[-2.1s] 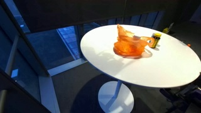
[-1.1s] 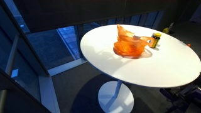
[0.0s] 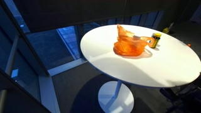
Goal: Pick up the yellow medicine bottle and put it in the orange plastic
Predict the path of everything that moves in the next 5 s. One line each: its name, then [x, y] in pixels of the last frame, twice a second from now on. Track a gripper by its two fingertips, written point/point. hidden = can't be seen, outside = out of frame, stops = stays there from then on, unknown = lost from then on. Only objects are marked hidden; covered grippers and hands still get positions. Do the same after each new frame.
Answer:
gripper: outside [183, 2]/[170, 3] [179, 6]/[167, 7] [180, 4]/[169, 5] [174, 9]/[161, 10] [162, 21]/[149, 22] [161, 25]/[148, 25] [162, 27]/[149, 27] [160, 30]/[148, 30] [159, 34]/[147, 33] [160, 34]/[148, 34]

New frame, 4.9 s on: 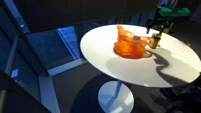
yellow medicine bottle: [155, 41] [155, 41] [155, 41] [155, 41] [155, 41] [153, 41] [150, 35] [147, 26] [140, 23] [135, 25] [130, 28]
orange plastic bag: [131, 44] [131, 44] [131, 44] [131, 44] [131, 44] [131, 44] [131, 44] [131, 43] [131, 44] [133, 44] [135, 45]
gripper: [160, 34]/[147, 34] [162, 32]/[149, 31] [165, 33]/[151, 33] [165, 34]/[152, 34] [164, 36]/[151, 36] [159, 36]/[153, 36] [155, 30]/[149, 30] [153, 21]/[146, 20] [147, 18]/[140, 17] [140, 20]/[133, 19] [136, 23]/[129, 22]

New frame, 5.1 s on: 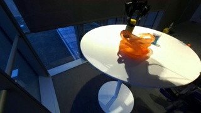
yellow medicine bottle: [130, 29] [130, 31] [132, 35] [138, 37] [139, 38] [139, 38] [136, 35] [134, 36] [133, 37] [133, 38] [132, 40]
gripper: [135, 23]/[129, 23] [135, 26]/[129, 26] [137, 30]/[131, 30] [143, 31]/[137, 32] [144, 33]/[137, 33] [144, 32]/[137, 33] [141, 31]/[135, 32] [138, 30]/[132, 31] [137, 30]/[131, 31] [137, 32]/[131, 32] [136, 35]/[131, 35]

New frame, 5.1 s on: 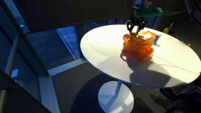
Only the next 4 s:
gripper: [136, 35]/[131, 35] [137, 35]/[131, 36] [140, 36]/[132, 37] [146, 32]/[133, 33] [153, 24]/[139, 26] [157, 9]/[145, 12] outside outside outside

